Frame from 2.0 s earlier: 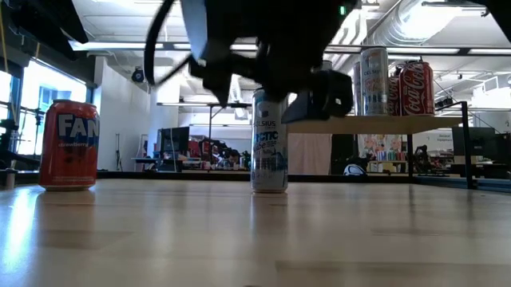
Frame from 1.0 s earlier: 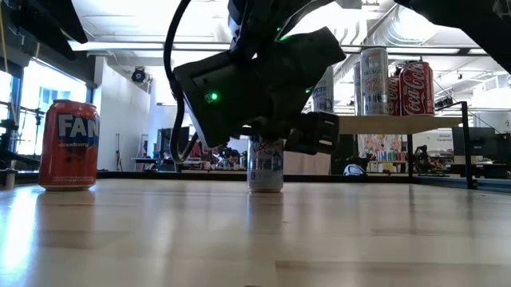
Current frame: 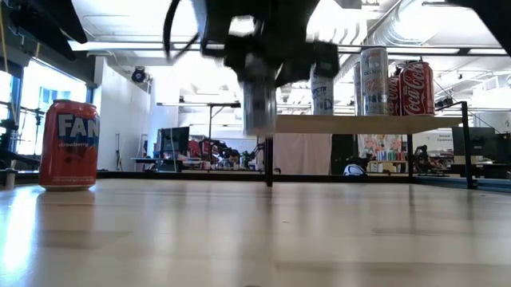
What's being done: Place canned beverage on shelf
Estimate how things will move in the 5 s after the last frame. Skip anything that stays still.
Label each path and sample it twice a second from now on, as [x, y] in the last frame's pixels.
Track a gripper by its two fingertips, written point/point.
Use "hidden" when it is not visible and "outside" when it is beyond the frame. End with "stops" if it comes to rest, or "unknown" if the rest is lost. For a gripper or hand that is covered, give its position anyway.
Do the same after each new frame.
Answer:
silver Celsius Arctic Vibe can: [259, 94] [292, 35] [314, 54] [327, 69] [332, 70] [337, 78] [339, 80] [337, 81] stops
robot's right gripper: [245, 101]/[272, 106] [280, 44]/[304, 50] [304, 69]/[327, 74] [315, 74]/[338, 76] [318, 76]/[340, 78] [326, 88]/[347, 89] [326, 90]/[349, 91] [325, 94]/[347, 96] [323, 96]/[345, 98] stops

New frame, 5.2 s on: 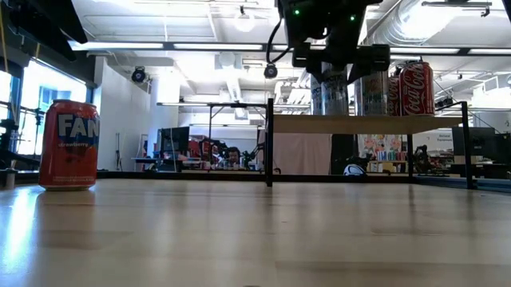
robot's left gripper: [76, 59]/[85, 44] [76, 59]/[85, 44] [76, 59]/[85, 44] [76, 59]/[85, 44] [76, 59]/[85, 44] [76, 59]/[85, 44] [76, 59]/[85, 44] [78, 58]/[87, 44] [105, 42]/[122, 22] [123, 31]/[141, 4] [117, 54]/[137, 30]
robot's right gripper: [321, 99]/[345, 102] [320, 100]/[349, 103] [317, 91]/[354, 94] [329, 88]/[372, 93] [400, 50]/[449, 73] outside outside stops

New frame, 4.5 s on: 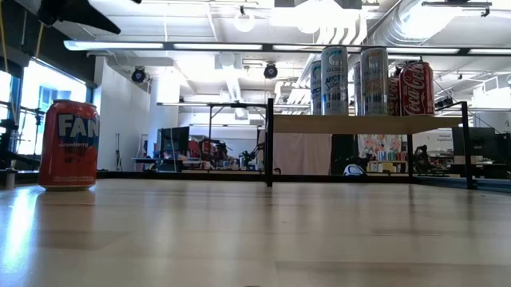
robot's left gripper: [123, 31]/[141, 4] [117, 54]/[137, 30] [75, 69]/[105, 43] [62, 73]/[98, 50] [51, 76]/[99, 50] [51, 77]/[96, 52] [46, 84]/[91, 70] [60, 99]/[100, 91] [58, 112]/[95, 111] [54, 125]/[92, 123] [72, 129]/[96, 125]

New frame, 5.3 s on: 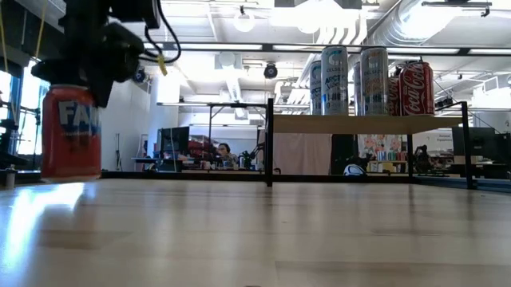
red Fanta strawberry can: [71, 134] [70, 165] [86, 167] [116, 167] [149, 168] [183, 169] [196, 169] [195, 169] [194, 169] [179, 159] [130, 108]
robot's left gripper: [74, 115]/[95, 108] [87, 83]/[100, 76] [98, 95]/[108, 90] [126, 98]/[137, 84] [148, 116]/[173, 92] [177, 152]/[210, 127] [175, 189]/[210, 173] [148, 191]/[183, 174] [162, 191]/[196, 178] [153, 189]/[175, 180] [134, 120]/[151, 103]

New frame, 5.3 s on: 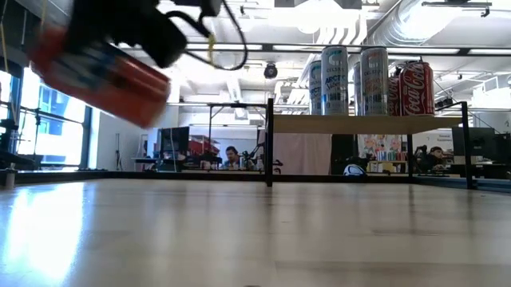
red Fanta strawberry can: [100, 78] [43, 78] [16, 98] [2, 112] hidden hidden hidden hidden [1, 132] stops
robot's left gripper: [62, 86]/[65, 60] outside outside outside outside outside outside outside outside [43, 104]/[66, 90] outside

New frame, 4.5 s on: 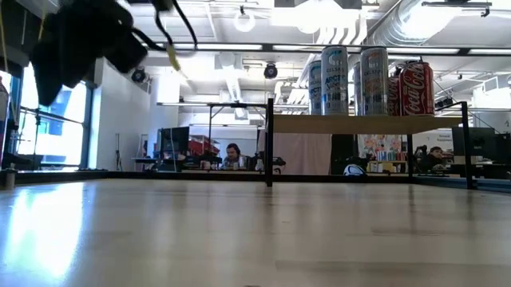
red Fanta strawberry can: [1, 132] [1, 132] [1, 132] hidden [26, 136] [58, 139] [60, 141] [53, 142] [49, 142] [50, 143] [57, 143]
robot's left gripper: [43, 104]/[66, 90] outside outside outside [11, 117]/outside [84, 128]/[55, 118] [77, 130]/[48, 121] [70, 131]/[40, 121] [66, 132]/[38, 120] [61, 130]/[46, 116] [67, 128]/[57, 111]

